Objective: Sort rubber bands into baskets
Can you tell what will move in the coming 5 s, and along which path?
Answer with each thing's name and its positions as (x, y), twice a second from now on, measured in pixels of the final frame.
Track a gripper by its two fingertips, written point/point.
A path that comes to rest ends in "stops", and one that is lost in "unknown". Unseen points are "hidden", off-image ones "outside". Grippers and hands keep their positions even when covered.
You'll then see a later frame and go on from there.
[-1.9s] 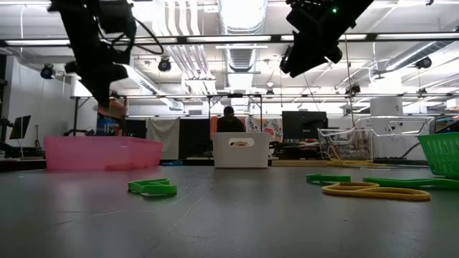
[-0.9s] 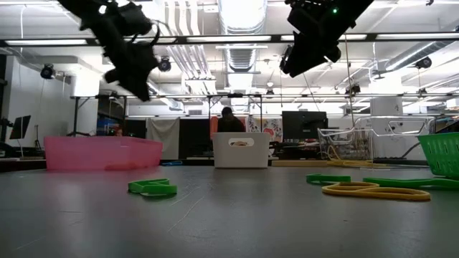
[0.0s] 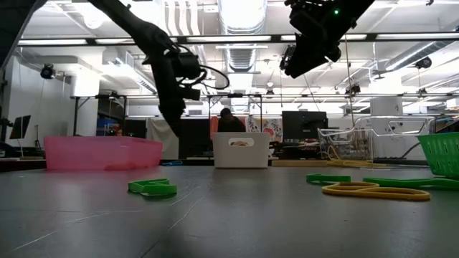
left gripper: (177, 137)/(181, 135) (179, 150)/(183, 147) (179, 162)/(184, 159) (179, 164)/(182, 162) (178, 165)/(181, 164) (177, 165)/(180, 164) (178, 164)/(182, 162) (177, 165)/(180, 164) (178, 163)/(181, 162) (181, 158)/(184, 157) (180, 153)/(184, 152)

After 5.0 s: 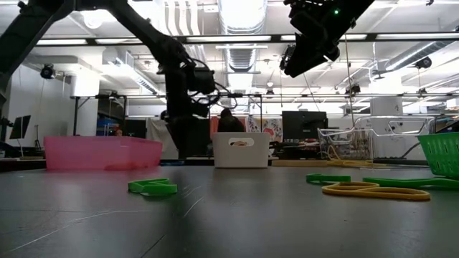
blue rubber band: (172, 163) (172, 163) (172, 163) (172, 161) (172, 158) (171, 138) (150, 148) (141, 173) (146, 174) stops
left gripper: (180, 153)/(184, 152) (176, 164)/(181, 162) (175, 166)/(178, 165) (174, 163)/(177, 163) (175, 154)/(177, 154) (173, 130)/(176, 130) (147, 89)/(150, 88) (110, 62)/(114, 60) (119, 99)/(126, 94) (153, 167)/(162, 156) (155, 175)/(161, 169)

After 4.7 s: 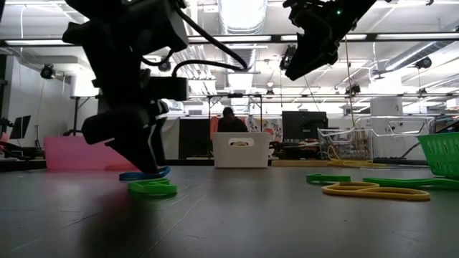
blue rubber band: (146, 174) (146, 175) (145, 160) (153, 176) (153, 175) (153, 175) (154, 173) (156, 150) hidden hidden hidden
left gripper: (153, 174)/(163, 166) (155, 177)/(160, 173) (148, 134)/(153, 131) (118, 76)/(123, 72) (129, 116)/(135, 111) (140, 156)/(146, 151) (148, 176)/(153, 172) (154, 139)/(159, 136) outside outside (29, 43)/(34, 40)
right gripper: (286, 75)/(293, 80) (286, 75)/(293, 80) (288, 77)/(296, 82) (288, 77)/(296, 82) (289, 78)/(296, 84) (289, 79)/(296, 85) (290, 81)/(297, 87) (291, 85)/(298, 90) (291, 85)/(298, 90) (291, 85)/(298, 90) (283, 77)/(288, 83)

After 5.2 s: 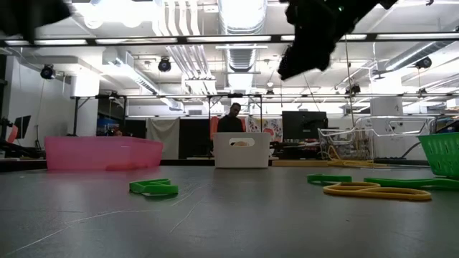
green rubber band: (153, 187) (153, 187) (158, 184) (162, 182) (172, 174) (249, 131) (417, 69) hidden hidden hidden hidden
left gripper: (29, 43)/(34, 40) (92, 35)/(107, 32) (100, 38)/(112, 33) (107, 40)/(117, 34) (112, 41)/(120, 34) (113, 40)/(121, 33) stops
right gripper: (278, 73)/(283, 80) (234, 62)/(235, 75) (201, 109)/(203, 118) (168, 156)/(172, 162) (153, 176)/(157, 180) (230, 128)/(235, 130) (406, 76)/(411, 76) (432, 90)/(435, 91) (458, 104)/(458, 106) (371, 120)/(377, 123) (398, 137)/(403, 138)

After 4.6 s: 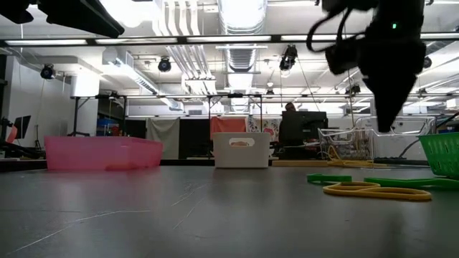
long green rubber band: (414, 183) (414, 183) (414, 183) (414, 183) (414, 183) (415, 182) (417, 150) (427, 92) hidden hidden hidden
left gripper: (115, 38)/(123, 32) (115, 38)/(123, 32) (115, 38)/(123, 31) (117, 34)/(125, 28) (119, 30)/(127, 25) (119, 29)/(127, 25) (120, 29)/(128, 25) (121, 30)/(128, 25) (121, 30)/(129, 26) (122, 29)/(130, 24) (125, 24)/(132, 19)
right gripper: (379, 130)/(386, 132) (402, 138)/(407, 140) (378, 134)/(383, 135) (395, 138)/(410, 137) (430, 158)/(450, 156) (435, 186)/(444, 187) (434, 151)/(442, 150) (444, 88)/(452, 87) outside outside (405, 85)/(408, 85)

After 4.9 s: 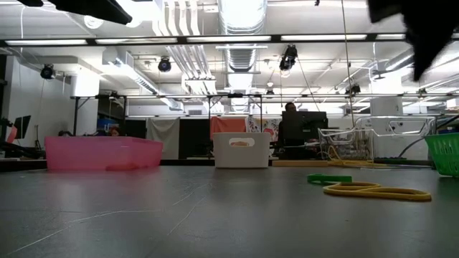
tan rubber band: (301, 163) (301, 163) (301, 163) (301, 163) (301, 163) (301, 163) (300, 158) (279, 132) (245, 93) (237, 111) hidden
right gripper: (415, 80)/(418, 80) (365, 102)/(370, 102) (316, 124)/(321, 124) (295, 146)/(302, 146) (295, 160)/(301, 160) (296, 165)/(301, 165) (296, 156)/(300, 156) (275, 122)/(278, 123) (239, 75)/(242, 79) (234, 96)/(238, 100) (239, 98)/(245, 103)

